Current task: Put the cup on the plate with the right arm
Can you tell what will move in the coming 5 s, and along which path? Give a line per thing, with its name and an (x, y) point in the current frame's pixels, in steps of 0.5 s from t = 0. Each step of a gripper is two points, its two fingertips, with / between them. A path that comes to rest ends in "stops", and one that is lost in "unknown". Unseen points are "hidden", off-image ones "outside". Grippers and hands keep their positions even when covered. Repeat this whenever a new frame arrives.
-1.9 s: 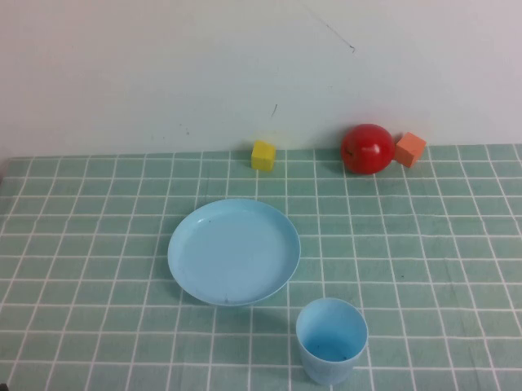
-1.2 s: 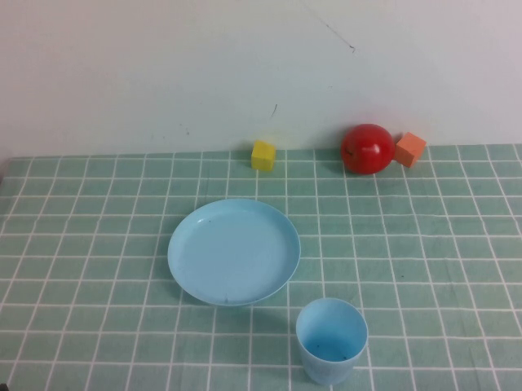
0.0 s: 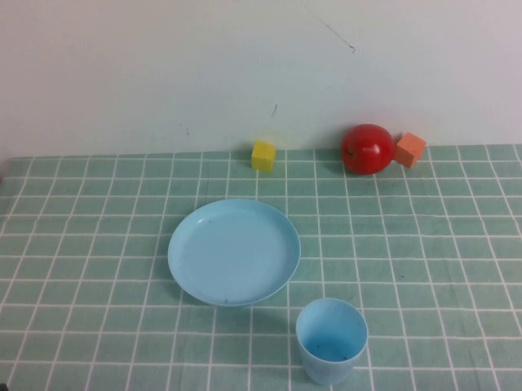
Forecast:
robot's right gripper: outside outside outside outside outside outside (453, 244)/(453, 244) (371, 286)/(380, 259) (344, 310)/(355, 286) (331, 263)/(340, 239) (329, 276)/(335, 249)

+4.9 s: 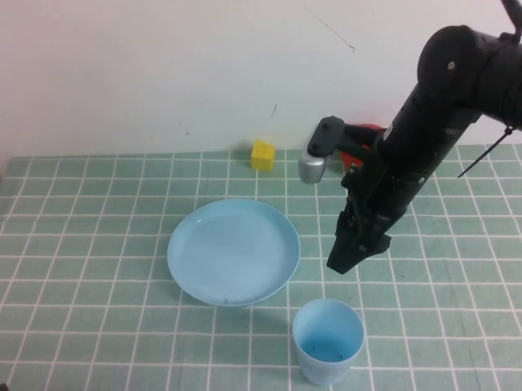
light blue cup: (328, 341) (328, 341) (310, 309) (281, 263) (261, 249) (241, 234) stops
robot's right gripper: (336, 264)/(342, 238) (324, 301)/(326, 270) (331, 314)/(331, 303) (273, 226)/(274, 225) (257, 218)/(257, 217) (249, 223)/(254, 216) (238, 149)/(253, 134) outside outside outside outside

